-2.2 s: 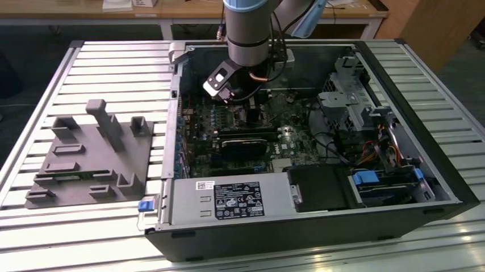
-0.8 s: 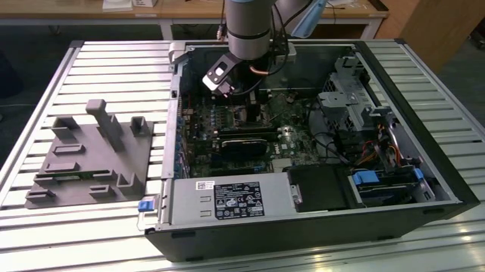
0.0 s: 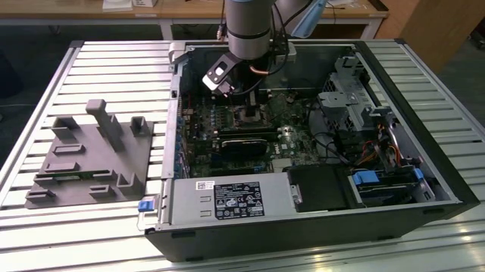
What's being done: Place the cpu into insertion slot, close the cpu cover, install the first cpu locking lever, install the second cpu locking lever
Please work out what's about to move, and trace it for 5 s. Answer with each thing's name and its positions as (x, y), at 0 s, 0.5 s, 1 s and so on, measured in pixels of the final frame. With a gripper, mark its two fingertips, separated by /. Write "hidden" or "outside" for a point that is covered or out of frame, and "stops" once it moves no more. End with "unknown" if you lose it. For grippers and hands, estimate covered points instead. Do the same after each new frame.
gripper: (252, 120)/(251, 114) (251, 117)/(251, 116) (251, 117)/(251, 116) (252, 117)/(252, 116) (252, 114)/(252, 114) (252, 111)/(252, 111) stops

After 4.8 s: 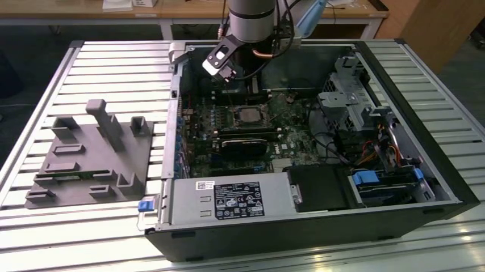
gripper: (253, 108)/(253, 108) (253, 107)/(253, 107) (253, 105)/(253, 104) (254, 102)/(254, 102) (256, 102)/(256, 102) (263, 102)/(263, 101) (271, 101)/(271, 101) (278, 101)/(278, 101) (285, 100)/(285, 100) (290, 100)/(290, 100) (293, 100)/(293, 100)

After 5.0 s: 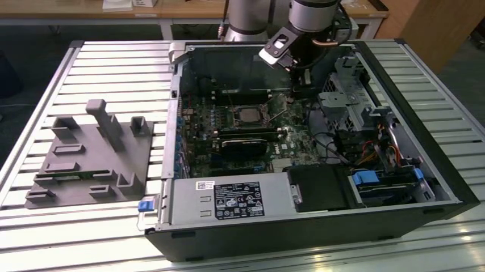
metal cpu socket cover: (276, 107) (276, 107) (276, 107) (276, 107) (276, 107) (276, 106) (275, 105) (272, 104) (269, 103) (264, 103) (259, 104)
gripper: (293, 100)/(293, 100) (294, 102)/(294, 101) (294, 104)/(294, 104) (293, 106)/(293, 106) (293, 106)/(293, 106) (291, 107)/(291, 106) (287, 107)/(287, 107) (286, 107)/(286, 107) (279, 107)/(279, 107) (272, 107)/(272, 107) (266, 108)/(266, 108)

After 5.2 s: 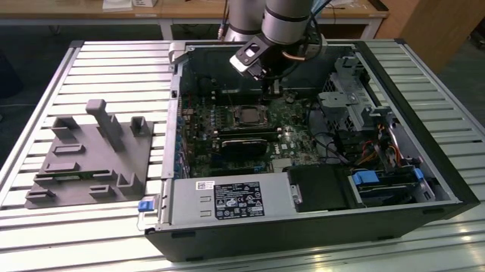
metal cpu socket cover: (257, 104) (255, 106) (254, 108) (253, 109) (252, 111) (251, 112) stops
gripper: (265, 108)/(265, 108) (261, 109)/(261, 108) (259, 110)/(259, 110) (256, 111)/(256, 111) (255, 112)/(255, 112) stops

